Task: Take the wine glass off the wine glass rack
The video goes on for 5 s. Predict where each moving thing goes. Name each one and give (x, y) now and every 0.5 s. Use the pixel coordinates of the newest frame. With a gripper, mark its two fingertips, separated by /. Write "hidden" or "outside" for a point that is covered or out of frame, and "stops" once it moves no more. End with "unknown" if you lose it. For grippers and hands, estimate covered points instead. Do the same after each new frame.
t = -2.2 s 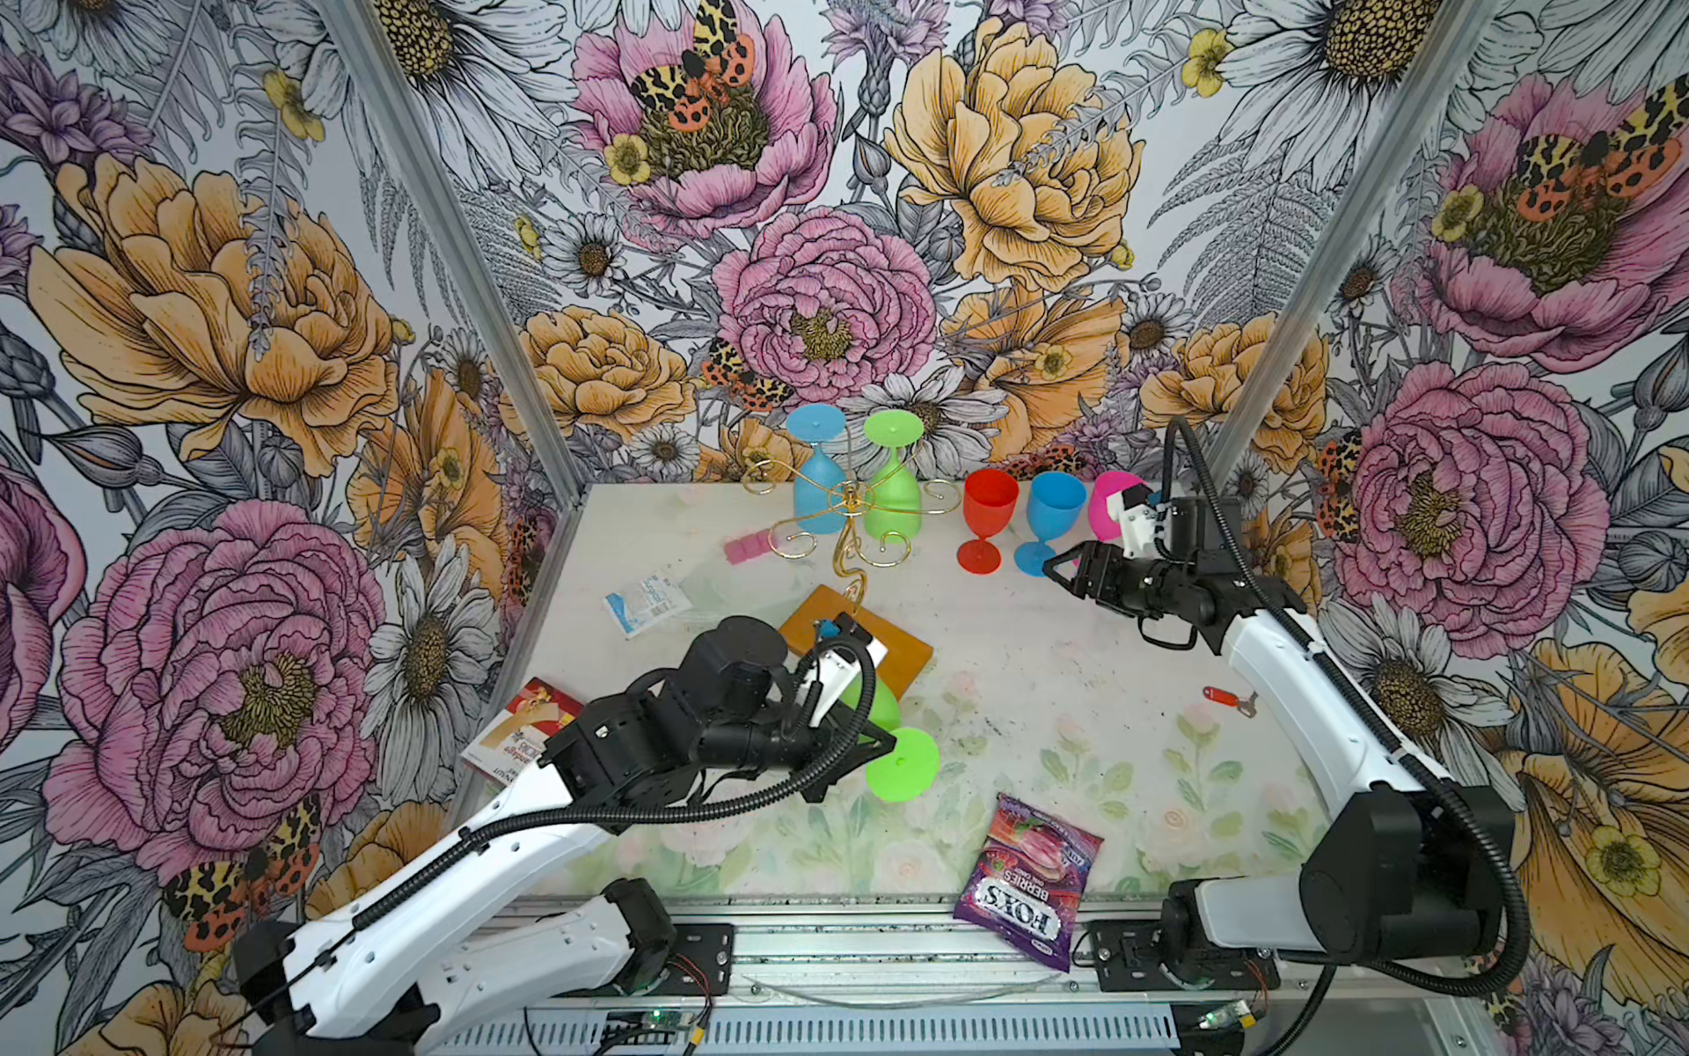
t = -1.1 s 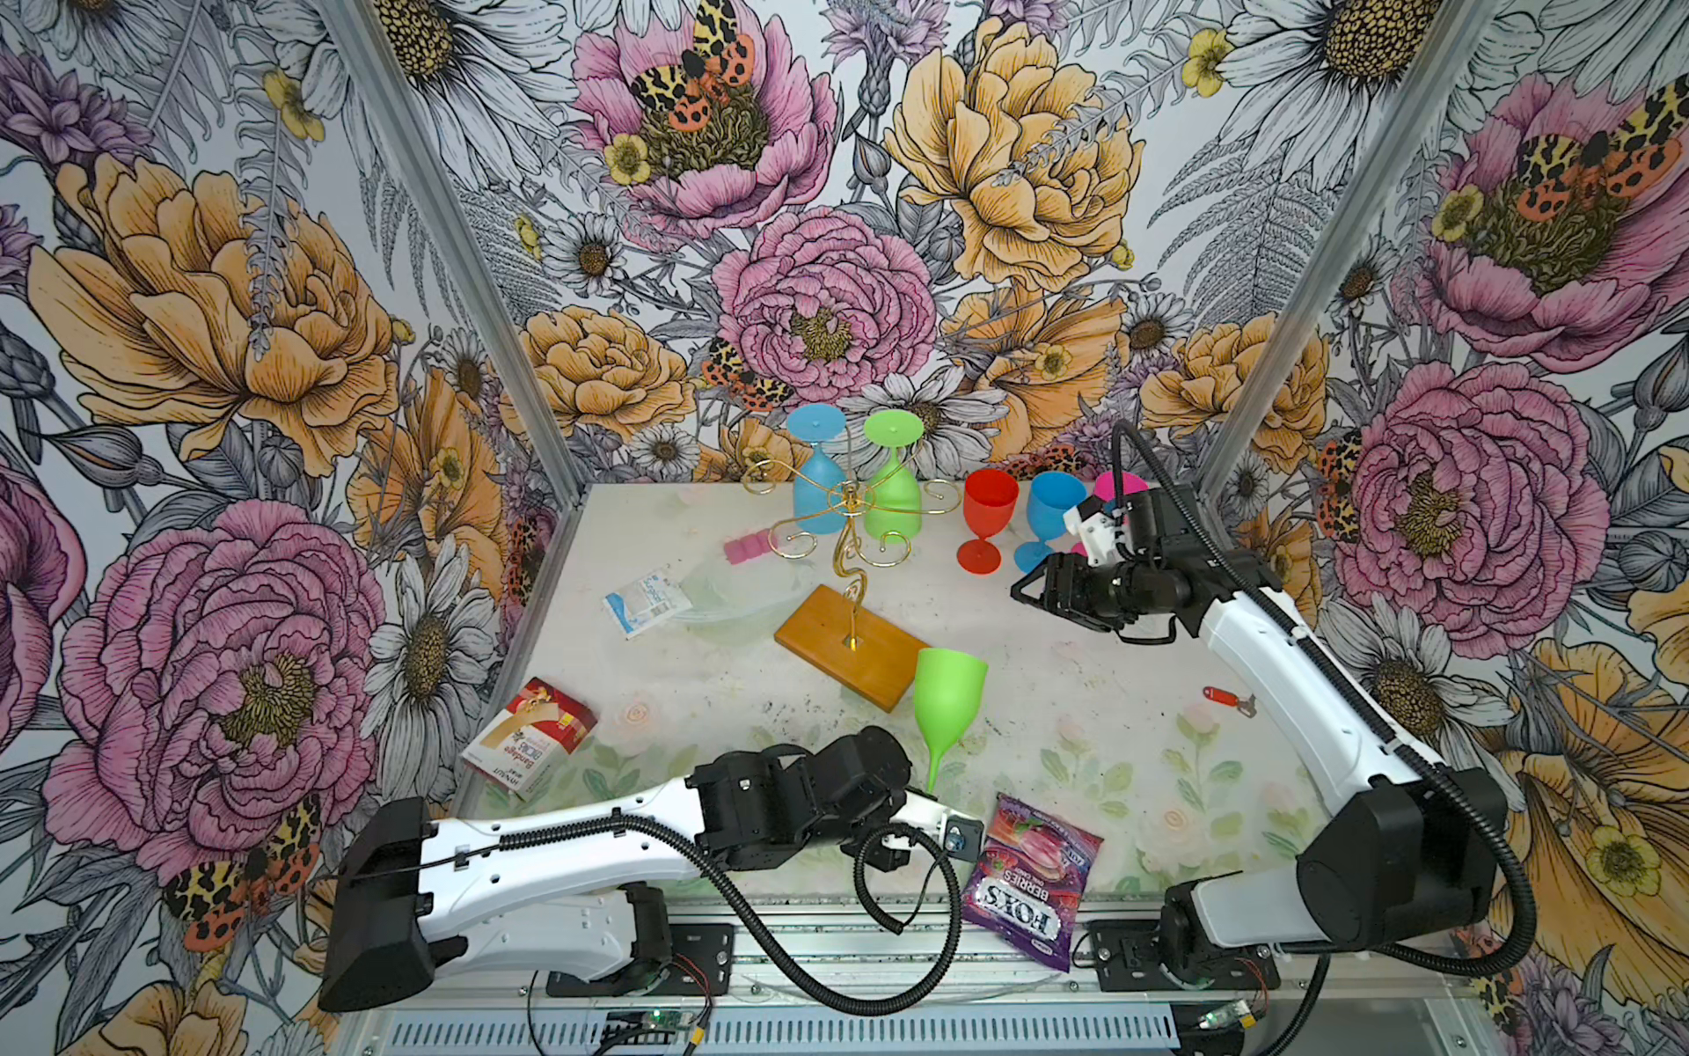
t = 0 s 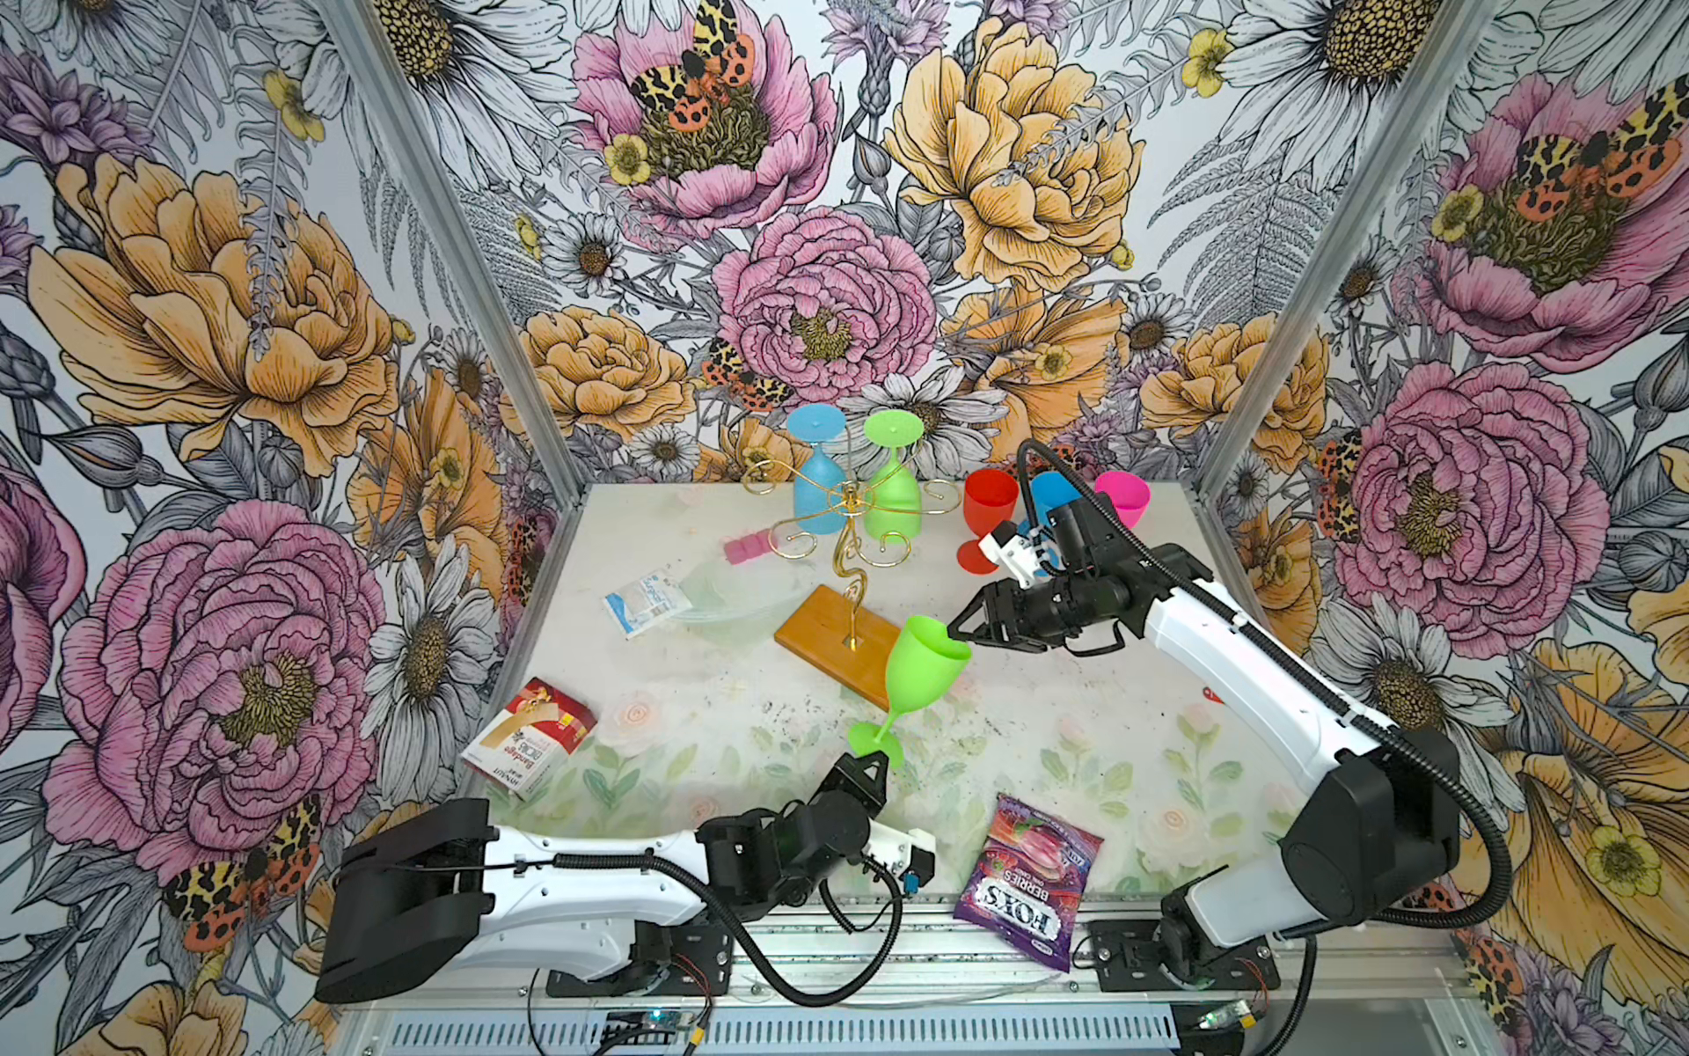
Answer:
green plastic wine glass: (913, 681) (911, 684) (911, 684) (911, 684) (913, 682) (943, 651) (1044, 610) (1136, 599) (1193, 592) (1220, 562) (1212, 523)
left gripper: (874, 752)/(881, 758) (868, 752)/(876, 758) (868, 752)/(876, 758) (865, 752)/(874, 758) (862, 751)/(877, 754) (846, 737)/(886, 735) (814, 695)/(863, 699) (774, 649)/(824, 677) (739, 642)/(789, 673) (716, 640)/(763, 656) (708, 634)/(756, 653)
right gripper: (950, 623)/(950, 636) (947, 626)/(947, 639) (945, 640)/(945, 647) (947, 650)/(947, 655) (950, 650)/(950, 655) (982, 622)/(982, 628) (1077, 587)/(1077, 594) (1159, 577)/(1159, 585) (1214, 569)/(1214, 577) (1240, 542)/(1240, 550) (1231, 504)/(1231, 512)

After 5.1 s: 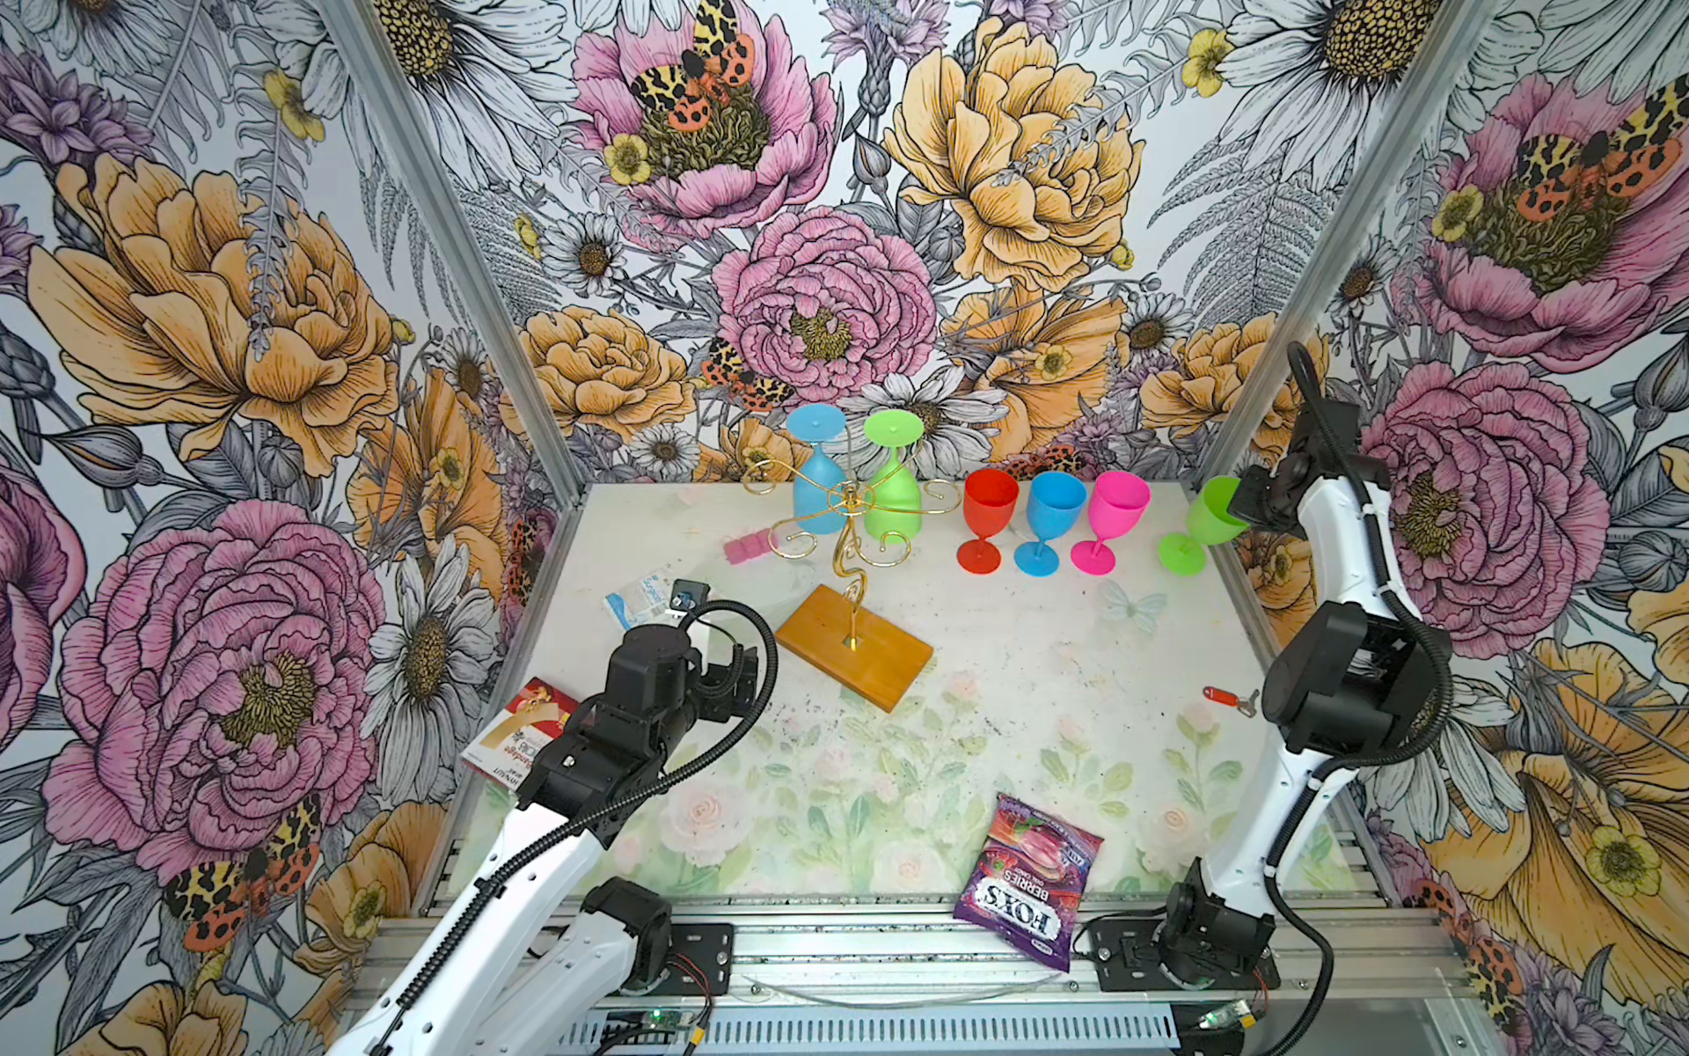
green plastic wine glass: (1211, 517) (1182, 514) (1167, 516) (1169, 517) stops
left gripper: (707, 634)/(755, 652) (702, 632)/(749, 649) (699, 631)/(746, 649) (697, 631)/(744, 649) (697, 631)/(744, 649) (697, 631)/(744, 649) (696, 630)/(744, 649) (688, 626)/(734, 643) (666, 615)/(706, 625) (670, 602)/(712, 605) (673, 594)/(716, 594)
right gripper: (1230, 499)/(1230, 507) (1202, 498)/(1202, 506) (1188, 500)/(1188, 508) (1190, 502)/(1190, 510) (1190, 502)/(1190, 510) (1190, 499)/(1193, 510) (1191, 495)/(1196, 512) (1183, 484)/(1188, 503) (1120, 451)/(1123, 472) (1007, 422)/(1012, 441) (936, 405)/(941, 423)

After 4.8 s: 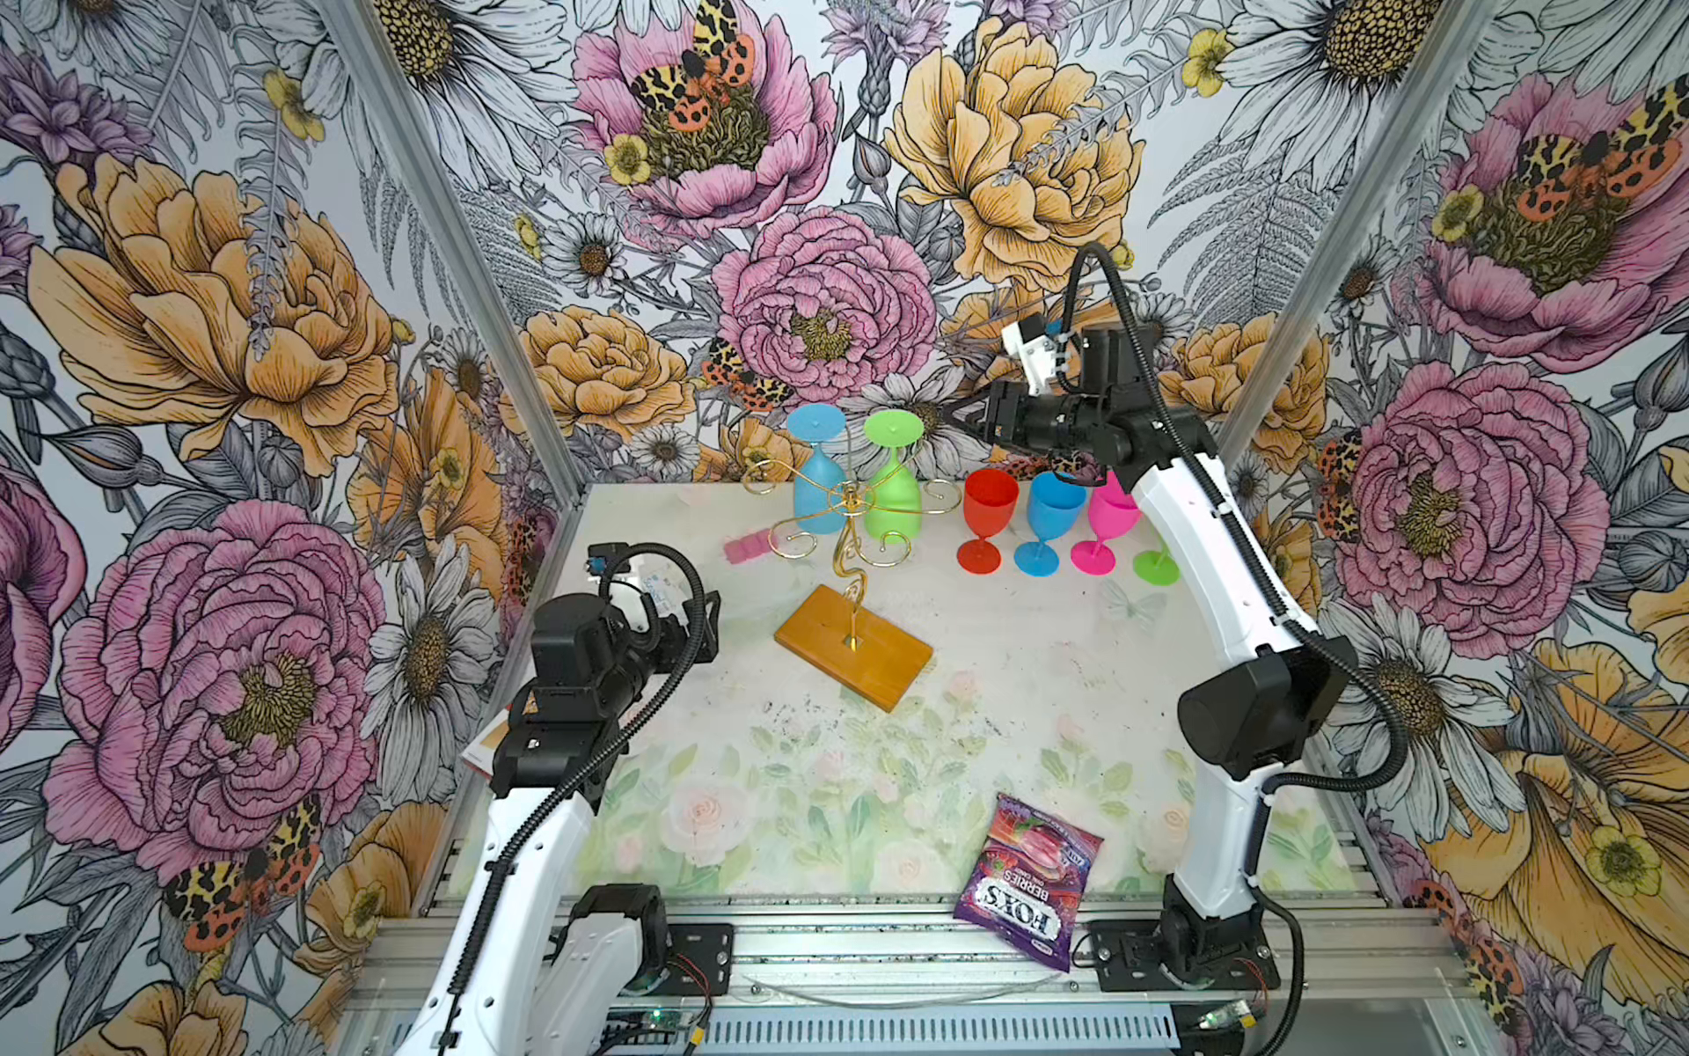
right gripper: (940, 404)/(945, 422) (931, 407)/(935, 424) (922, 411)/(925, 426) (913, 414)/(916, 428) (914, 414)/(916, 426) (915, 414)/(916, 424) (918, 415)/(918, 423) (917, 417)/(918, 425) (912, 414)/(914, 424) stops

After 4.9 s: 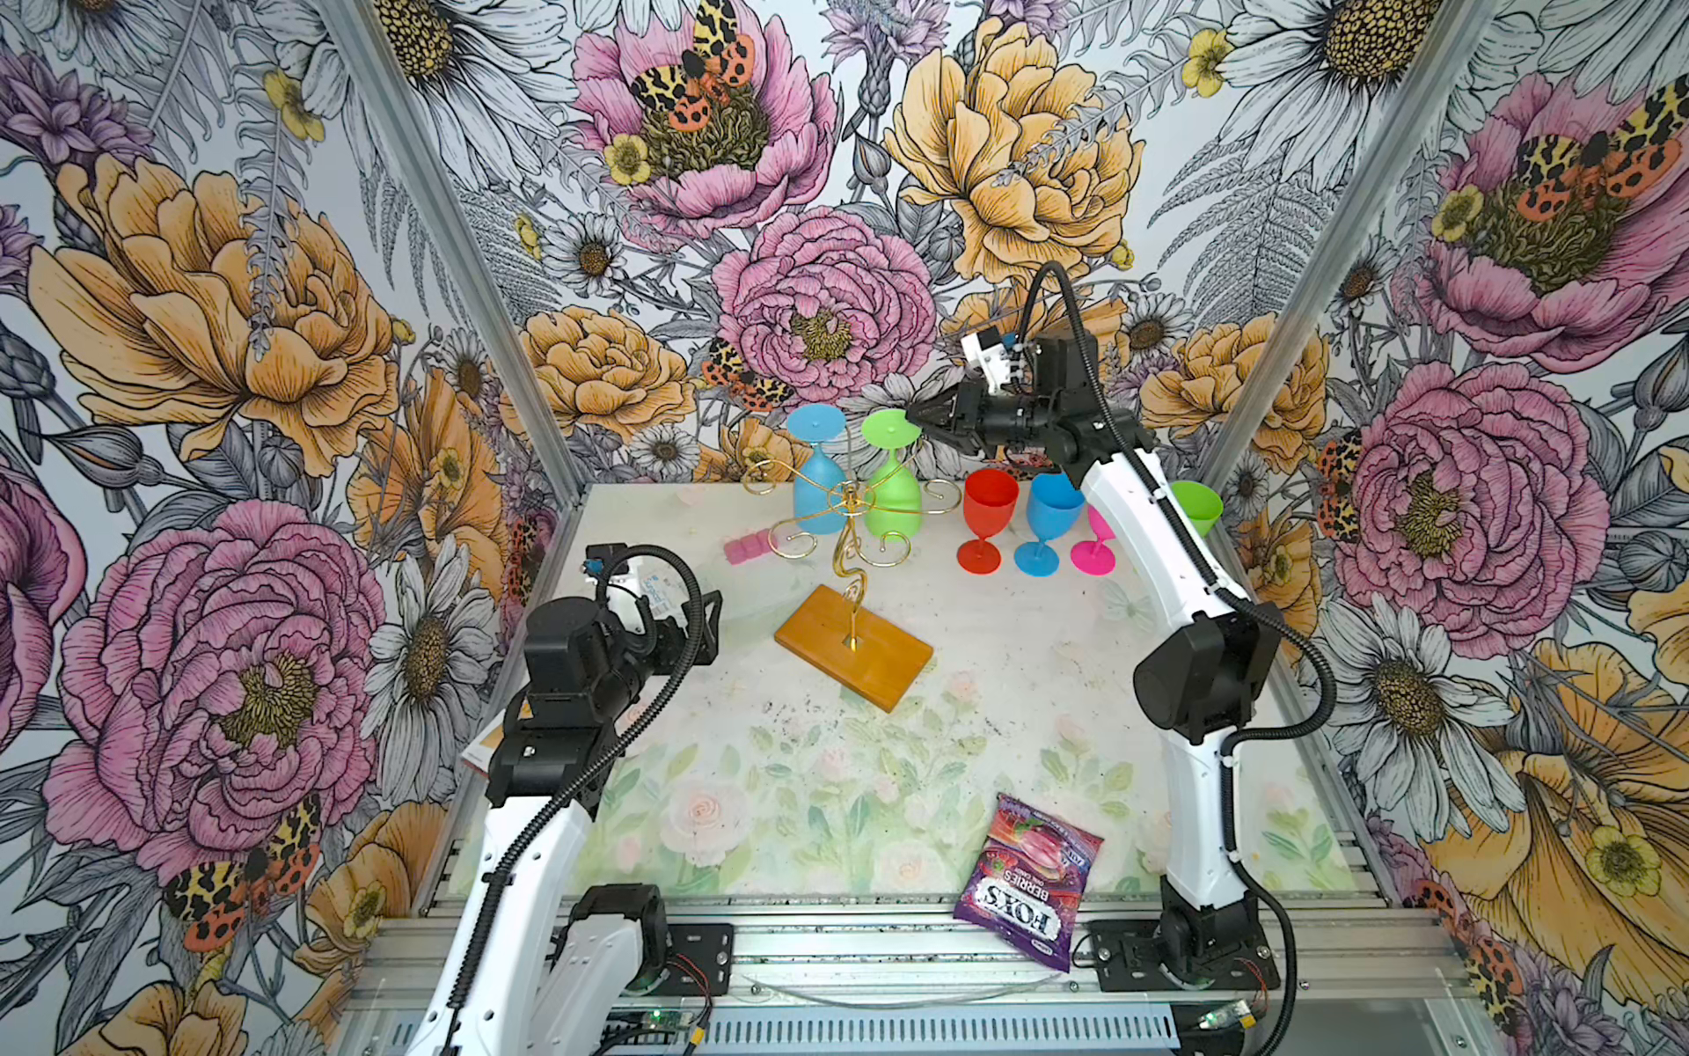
right gripper: (905, 409)/(905, 420) (904, 414)/(904, 423) (903, 417)/(903, 425) (905, 414)/(905, 421) (905, 412)/(905, 418) (915, 415)/(915, 420) (926, 416)/(926, 421) (937, 420)/(937, 425) (934, 430)/(934, 436) (913, 420)/(913, 426) (896, 411)/(896, 416)

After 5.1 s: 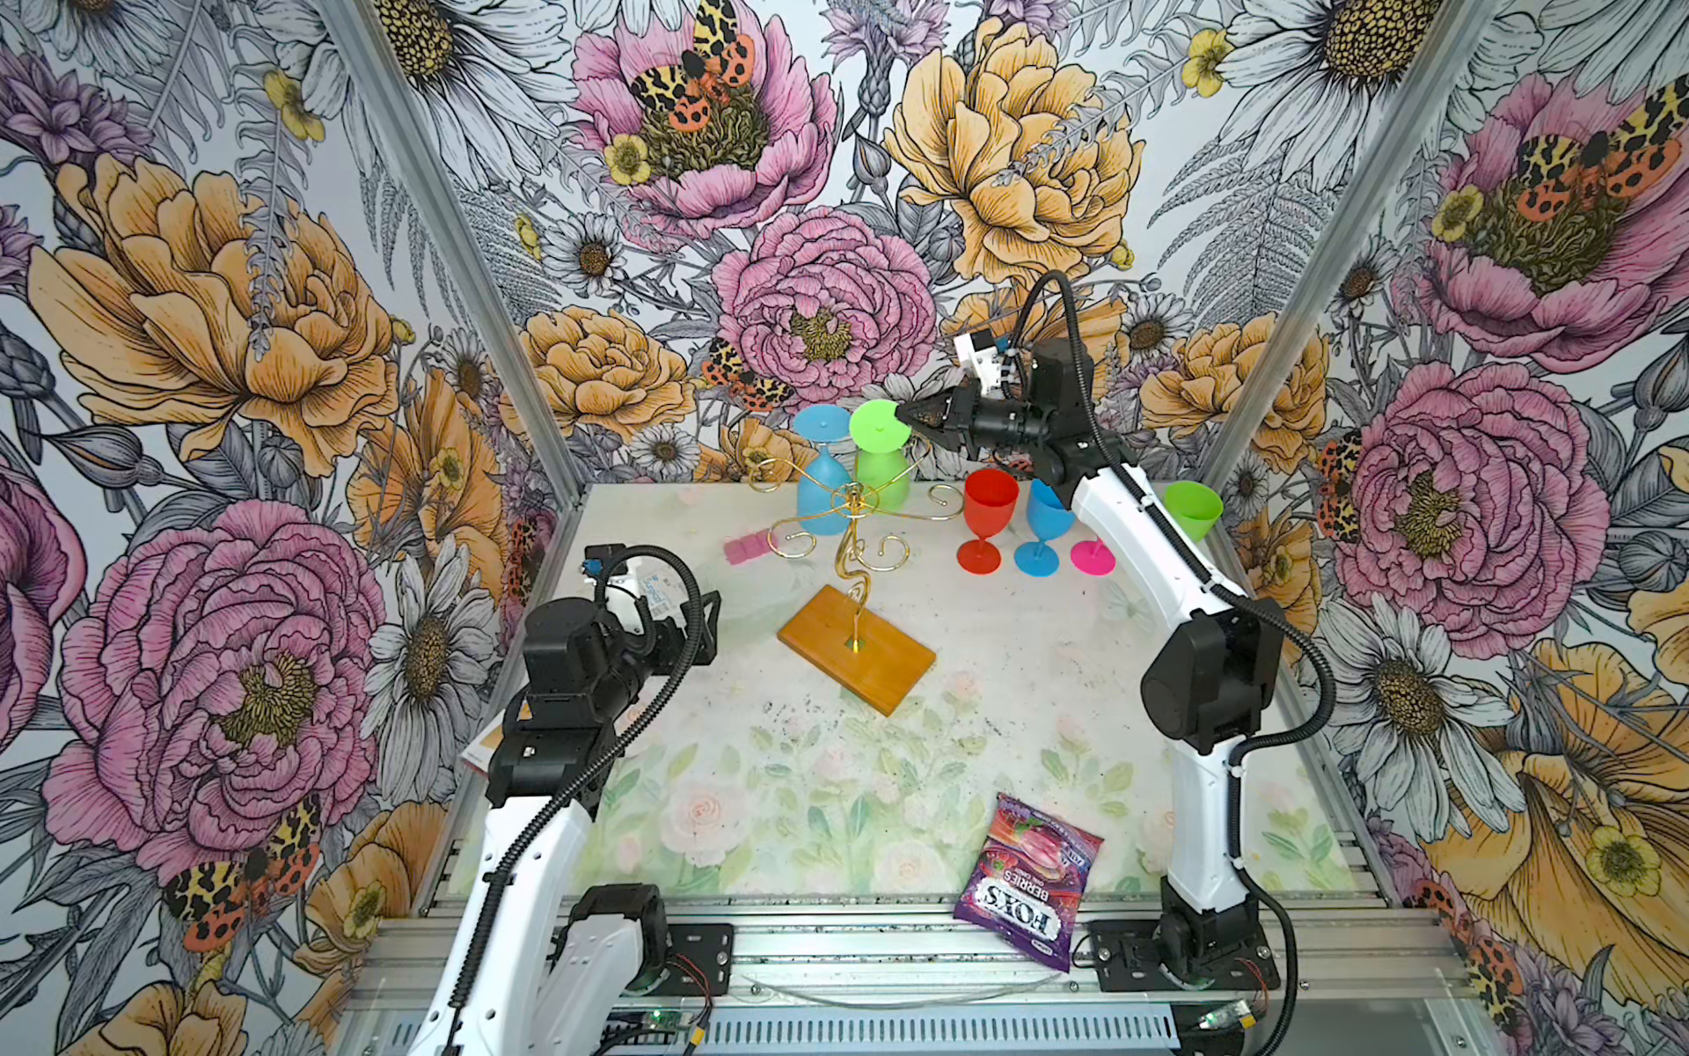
green plastic wine glass: (881, 457) (929, 436) (1013, 467) (1039, 536) (1039, 578) (1015, 597) (986, 617) (975, 610) (966, 604) (963, 628) (952, 668)
left gripper: (676, 594)/(718, 594) (676, 591)/(718, 591) (715, 560)/(744, 560) (845, 552)/(865, 560) (925, 560)/(938, 571) (953, 582)/(962, 593) (966, 606)/(971, 616) (970, 624)/(975, 632) (971, 635)/(974, 640) (970, 659)/(973, 667) (953, 724)/(954, 732)
right gripper: (895, 409)/(895, 414) (945, 388)/(945, 393) (1029, 425)/(1029, 430) (1044, 506)/(1044, 511) (1042, 555)/(1042, 560) (1018, 578)/(1018, 583) (987, 601)/(987, 607) (985, 592)/(985, 600) (987, 584)/(989, 595) (1025, 553)/(1012, 569) (1048, 567)/(1031, 588)

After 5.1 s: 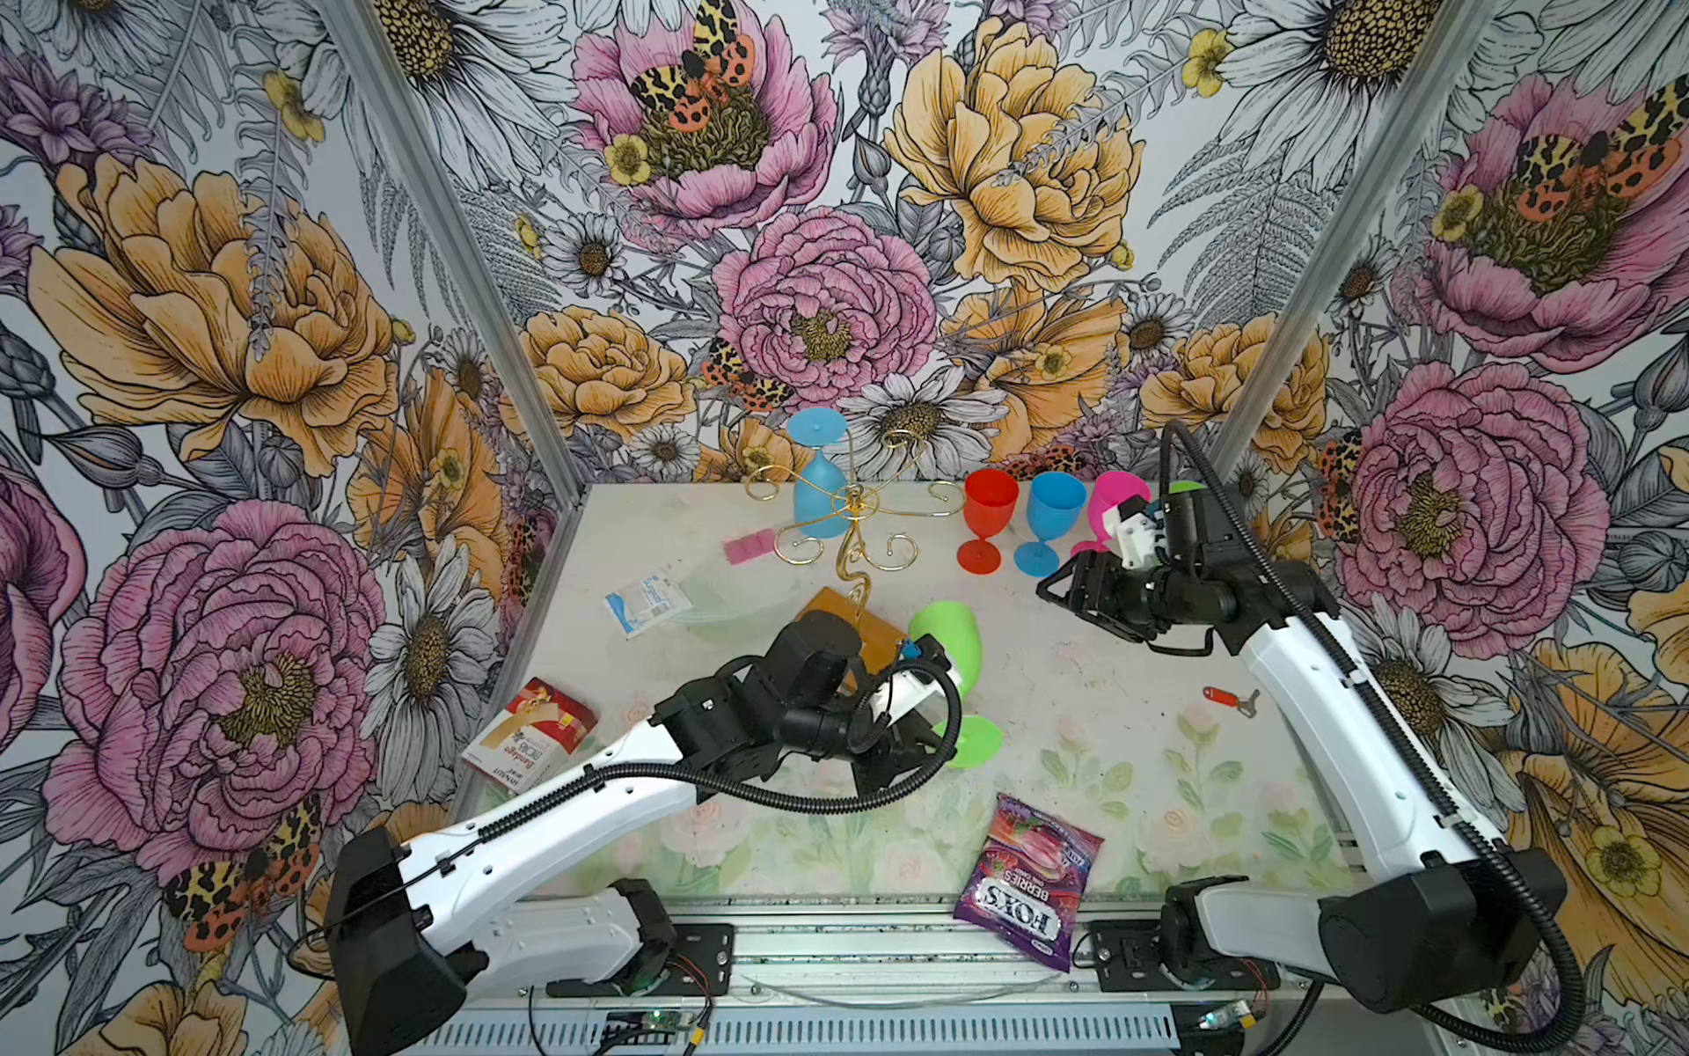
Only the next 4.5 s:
green plastic wine glass: (950, 676) (940, 684) (929, 678) (932, 673) (929, 669) (936, 656) (974, 602) (991, 560) (974, 552) (966, 557)
left gripper: (950, 737)/(950, 744) (913, 763)/(913, 771) (892, 747)/(895, 755) (876, 731)/(884, 738) (867, 720)/(879, 725) (847, 716)/(886, 707) (813, 698)/(865, 683) (767, 666)/(815, 661) (723, 649)/(773, 676) (697, 634)/(747, 649)
right gripper: (1053, 570)/(1035, 591) (1021, 591)/(1005, 615) (979, 602)/(968, 620) (963, 619)/(964, 631) (966, 630)/(968, 636) (980, 626)/(982, 632) (1012, 577)/(1014, 583) (1012, 539)/(1012, 547) (987, 531)/(990, 539) (979, 536)/(982, 544)

